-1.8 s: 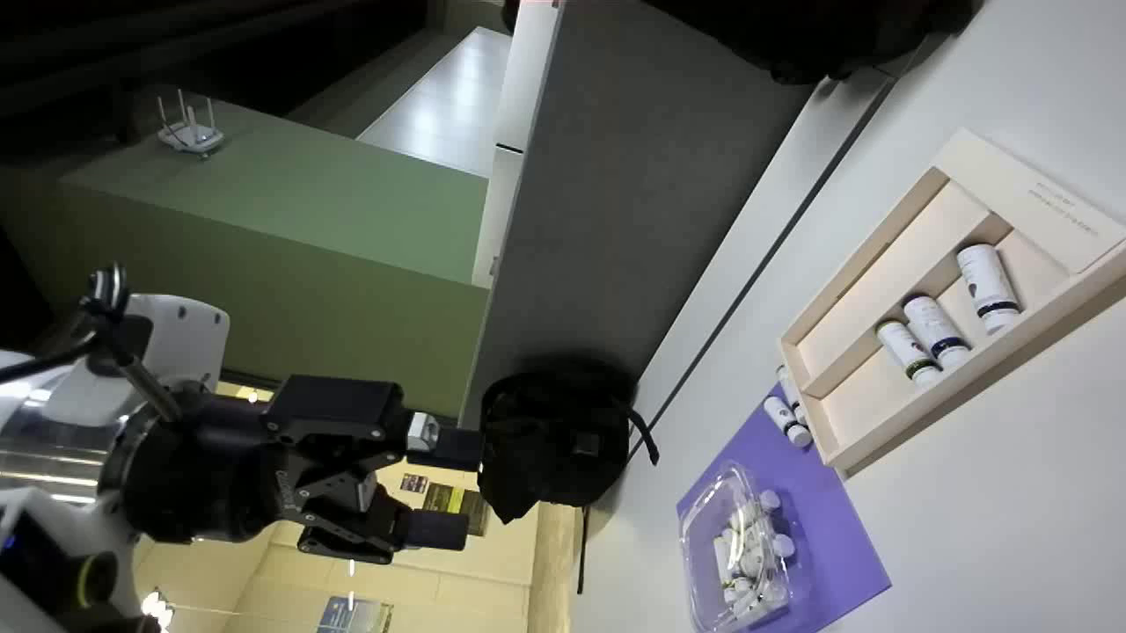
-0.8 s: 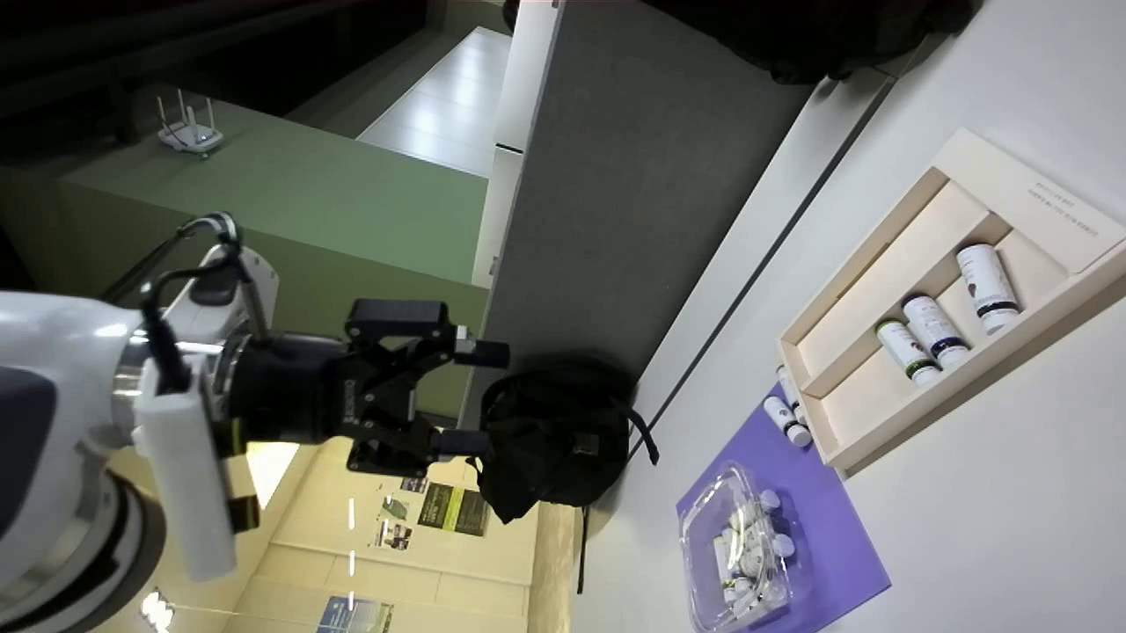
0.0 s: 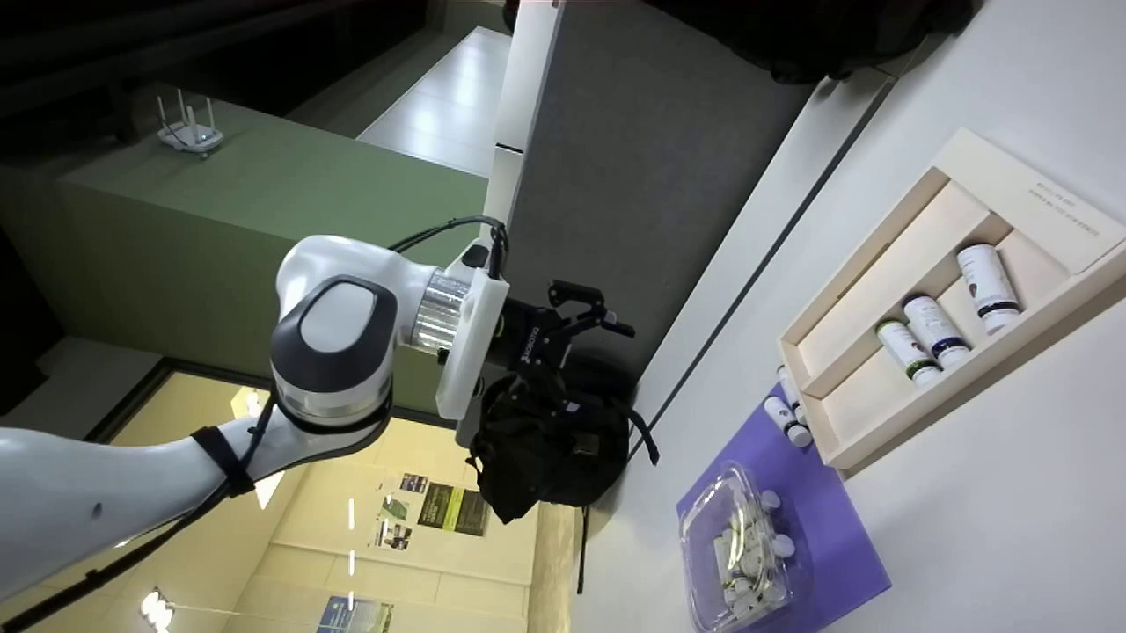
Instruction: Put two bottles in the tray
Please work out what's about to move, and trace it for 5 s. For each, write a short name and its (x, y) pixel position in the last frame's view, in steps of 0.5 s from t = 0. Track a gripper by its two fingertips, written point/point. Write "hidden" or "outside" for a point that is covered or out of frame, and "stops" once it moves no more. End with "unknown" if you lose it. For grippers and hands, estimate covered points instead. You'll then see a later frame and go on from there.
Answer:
small white bottle: (786, 422) (786, 422) (786, 422) (786, 422) (786, 422) (786, 422) (786, 422) (787, 423) (785, 428) (775, 436) (755, 415)
gripper: (630, 333)/(602, 400) (634, 329)/(606, 396) (728, 368)/(695, 431) (805, 383)/(763, 443) (792, 388)/(746, 444) (764, 383)/(721, 436) (761, 404)/(719, 453) (767, 394)/(724, 443) (779, 401)/(736, 447) (780, 414)/(757, 439) (780, 403)/(762, 421)

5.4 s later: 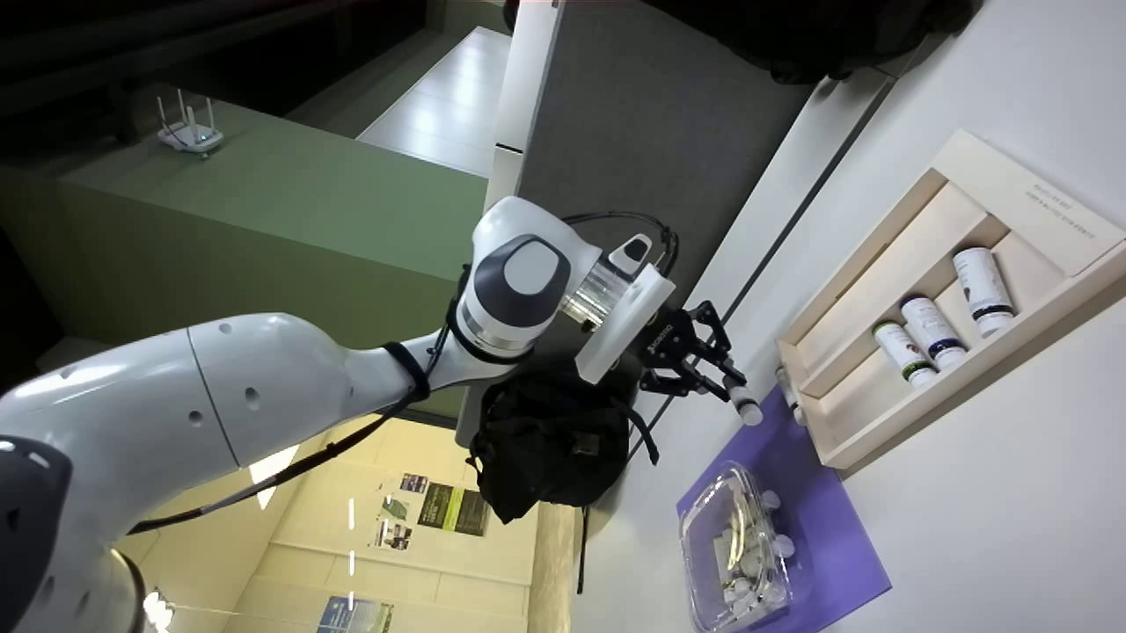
small white bottle: (739, 397) (778, 398) (822, 409) (840, 417) (846, 407) (856, 392) (877, 381) (898, 370) (898, 376) stops
white bottle with green band: (906, 355) (906, 355) (906, 355) (906, 355) (906, 355) (908, 355) (918, 351) (928, 348) (940, 342) stops
white bottle with navy band: (932, 332) (932, 332) (932, 332) (932, 332) (932, 332) (935, 332) (946, 328) (958, 324) (969, 316) stops
large white bottle with dark band: (983, 292) (983, 292) (983, 292) (983, 292) (983, 292) (985, 292) (991, 290) (997, 288) (1002, 285) stops
gripper: (744, 377)/(726, 396) (780, 359)/(758, 379) (836, 384)/(810, 402) (850, 391)/(823, 408) (857, 379)/(829, 397) (863, 363)/(835, 381) (881, 348)/(853, 367) (906, 337)/(876, 358) (924, 318)/(892, 344) (894, 287)/(833, 342) (785, 308)/(733, 365)

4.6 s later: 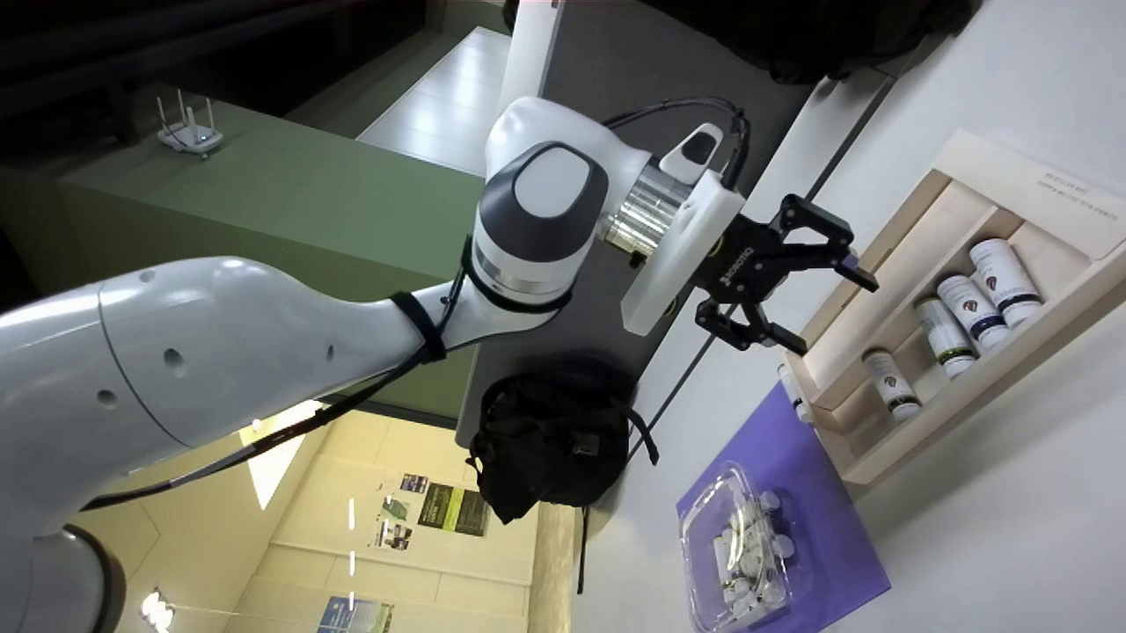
small white bottle: (795, 394) (795, 394) (795, 394) (795, 394) (795, 394) (795, 394) (797, 399) (792, 412) (786, 418) stops
gripper: (875, 285)/(812, 344) (770, 316)/(722, 372) (762, 361)/(724, 414) (773, 372)/(732, 424) (781, 371)/(738, 423) (785, 376)/(741, 427) (787, 384)/(742, 434) (769, 408)/(717, 449) (763, 412)/(706, 448) (781, 399)/(723, 440) (774, 390)/(721, 432)

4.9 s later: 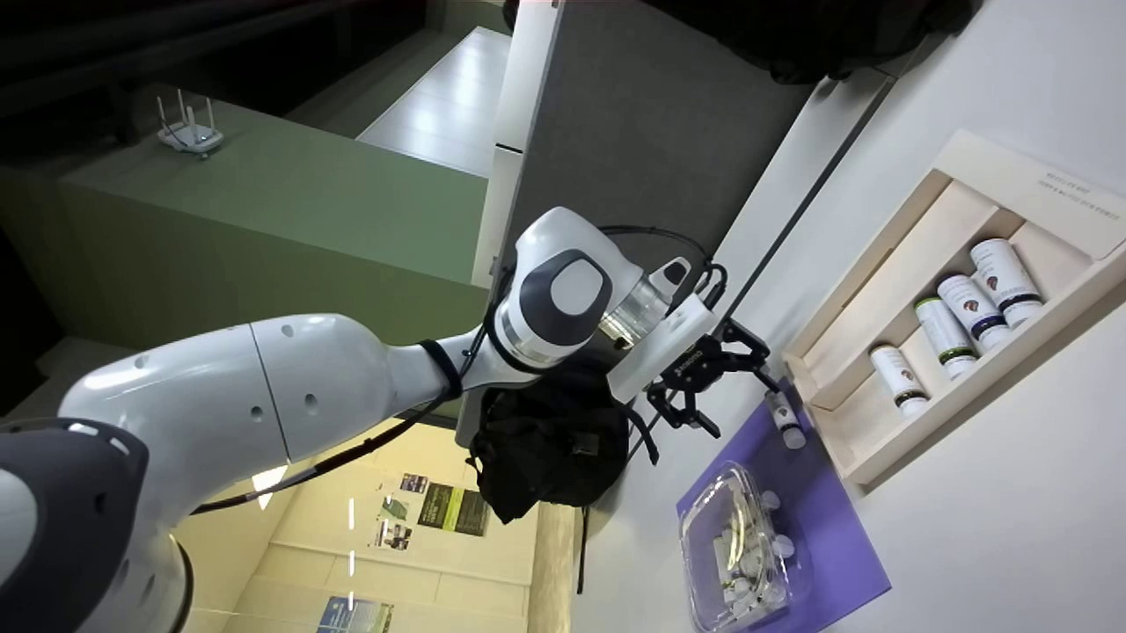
small white bottle: (785, 418) (785, 418) (783, 422) (781, 425) (777, 421) (767, 398) (776, 404) (794, 425) (813, 431) (827, 426) (841, 419)
gripper: (774, 389)/(721, 431) (778, 393)/(725, 436) (794, 401)/(742, 444) (794, 411)/(765, 437) (786, 416)/(766, 433) (763, 381)/(743, 400) (800, 397)/(776, 415) (813, 416)/(786, 434) (833, 422)/(804, 440) (844, 415)/(815, 433) (860, 407)/(831, 426)

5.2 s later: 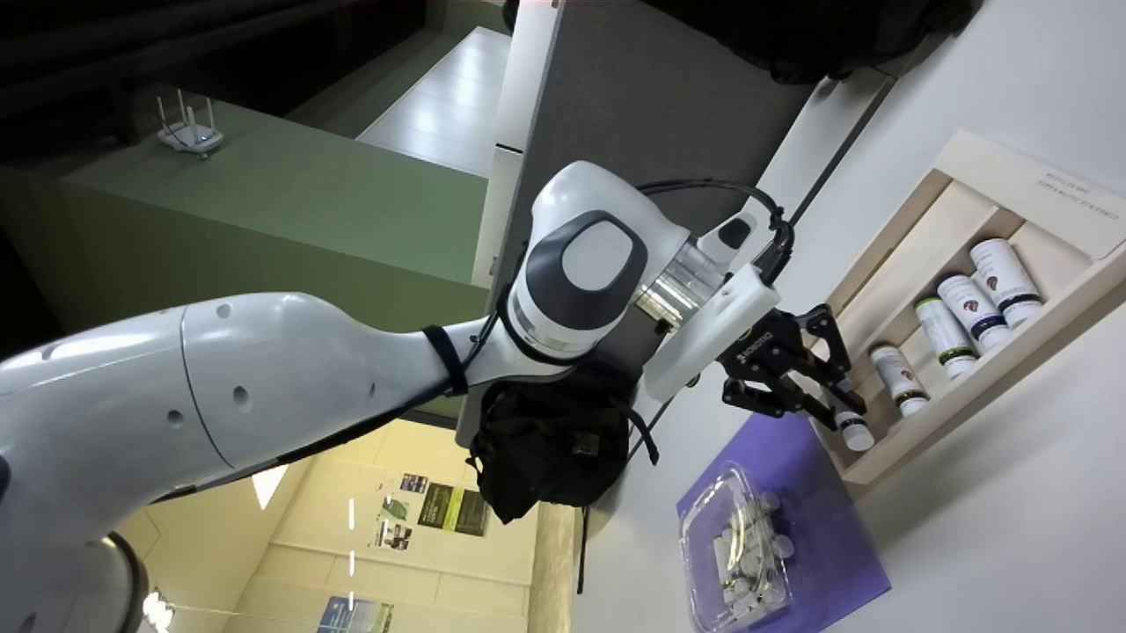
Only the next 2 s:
small white bottle: (899, 382) (899, 380) (908, 373) (933, 359) (938, 357)
small white bottle: (848, 417) (855, 410) (871, 400) (903, 386) (913, 380)
gripper: (865, 403)/(836, 422) (870, 399)/(841, 419) (886, 384)/(856, 404) (925, 370)/(890, 391) (899, 335)/(838, 379)

